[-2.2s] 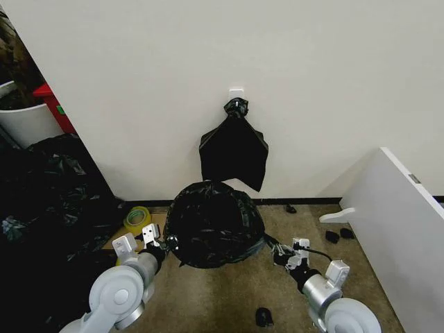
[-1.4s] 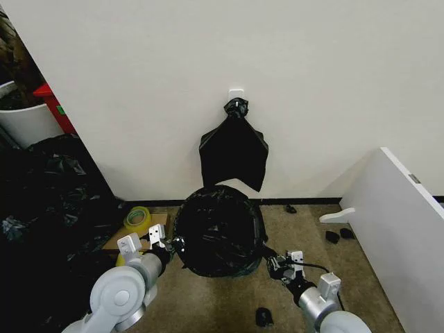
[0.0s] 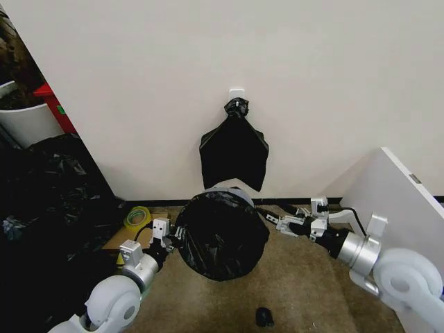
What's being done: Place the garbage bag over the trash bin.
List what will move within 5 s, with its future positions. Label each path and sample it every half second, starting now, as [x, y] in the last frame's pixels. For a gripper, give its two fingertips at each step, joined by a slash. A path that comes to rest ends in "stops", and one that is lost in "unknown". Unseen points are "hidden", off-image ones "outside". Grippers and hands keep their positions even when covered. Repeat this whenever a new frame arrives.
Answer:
black garbage bag: [222, 234] [223, 235] [224, 235] [226, 236] [229, 238] [229, 241] [230, 243] [227, 241] [226, 241] [222, 232] [225, 229]
pale green trash bin: [221, 237] [222, 237] [223, 237] [225, 238] [228, 240] [229, 243] [229, 245] [227, 244] [226, 243] [222, 235] [224, 231]
robot's left gripper: [187, 217]/[187, 217] [189, 214]/[189, 214] [191, 215]/[191, 215] [191, 215]/[192, 215] [195, 217]/[195, 217] [196, 217]/[197, 217] [198, 218]/[198, 218] [195, 219]/[195, 219] [196, 219]/[196, 219] [186, 218]/[187, 218] [194, 223]/[195, 223]
robot's right gripper: [274, 204]/[259, 210] [279, 198]/[264, 202] [260, 197]/[248, 200] [252, 200]/[249, 201] [250, 200]/[250, 200] [255, 199]/[255, 199] [263, 196]/[261, 196] [271, 193]/[260, 195] [282, 195]/[265, 200] [288, 190]/[268, 192] [253, 217]/[240, 219]

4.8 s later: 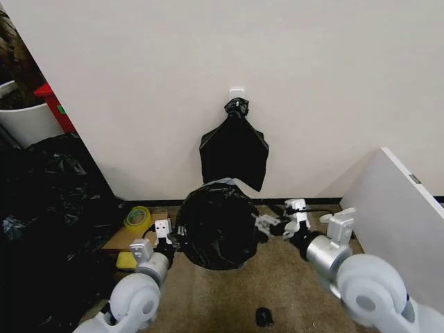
black garbage bag: [219, 225] [233, 234] [240, 238] [243, 241] [243, 242] [243, 243] [243, 243] [245, 246] [248, 249] [248, 250] [248, 252]
pale green trash bin: [219, 228] [233, 237] [240, 240] [243, 243] [243, 244] [243, 245] [243, 245] [245, 248] [247, 251] stops
robot's left gripper: [186, 220]/[186, 220] [201, 226]/[201, 226] [206, 227]/[207, 227] [209, 230]/[209, 230] [206, 228]/[206, 228] [209, 229]/[209, 229] [207, 228]/[208, 228] [210, 230]/[210, 230] stops
robot's right gripper: [267, 206]/[249, 209] [234, 232]/[231, 233] [234, 238]/[234, 238] [233, 229]/[233, 229] [234, 238]/[234, 238] [238, 239]/[238, 239] [230, 240]/[230, 240] [231, 247]/[231, 247] [235, 245]/[234, 245] [235, 242]/[235, 242] [231, 229]/[231, 229]

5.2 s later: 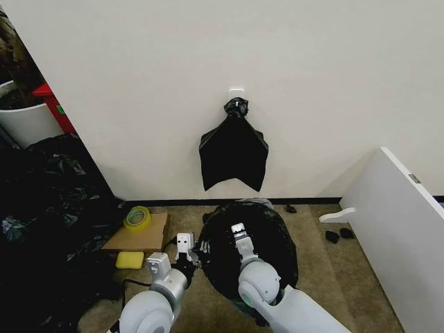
black garbage bag: [248, 253] [246, 249] [249, 254] [251, 257] [250, 257] [249, 257] [239, 249] [224, 238] [221, 237] [218, 235] [215, 233]
pale green trash bin: [248, 255] [246, 250] [249, 255] [250, 258] [249, 258] [249, 258] [239, 250] [223, 238] [220, 237] [217, 236] [214, 234]
robot's left gripper: [210, 234]/[211, 234] [208, 233]/[208, 233] [211, 234]/[211, 234] [212, 234]/[212, 234] [213, 235]/[213, 235] [213, 235]/[213, 235] [204, 231]/[204, 231] [192, 235]/[192, 234] [178, 237]/[178, 237] stops
robot's right gripper: [236, 228]/[236, 229] [233, 227]/[233, 227] [237, 228]/[237, 228] [239, 230]/[239, 230] [237, 234]/[237, 234] [237, 233]/[237, 233] [226, 232]/[222, 234] [232, 223]/[212, 234] [277, 221]/[251, 228] [273, 244]/[250, 247] [263, 243]/[251, 243]

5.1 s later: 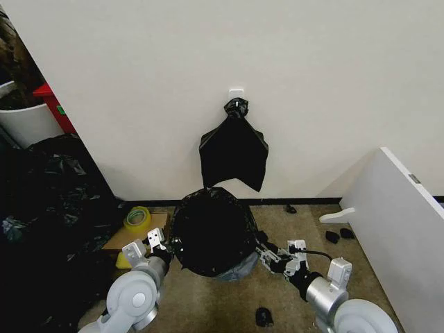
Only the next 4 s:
black garbage bag: [214, 233] [217, 233] [219, 233] [219, 232] [215, 235] [224, 248] [220, 235] stops
pale green trash bin: [214, 234] [216, 234] [218, 234] [218, 234] [214, 237] [223, 249] [219, 240] stops
robot's left gripper: [180, 236]/[180, 236] [181, 236]/[181, 236] [187, 237]/[187, 237] [187, 240]/[187, 240] [180, 244]/[180, 244] [190, 248]/[191, 248] [185, 243]/[191, 240] [175, 242]/[194, 234] [147, 220]/[177, 217]
robot's right gripper: [262, 242]/[253, 243] [260, 240]/[260, 240] [263, 238]/[263, 238] [260, 237]/[258, 237] [279, 240]/[265, 239] [286, 239]/[263, 237] [284, 239]/[262, 237] [280, 241]/[257, 239] [308, 227]/[278, 227]

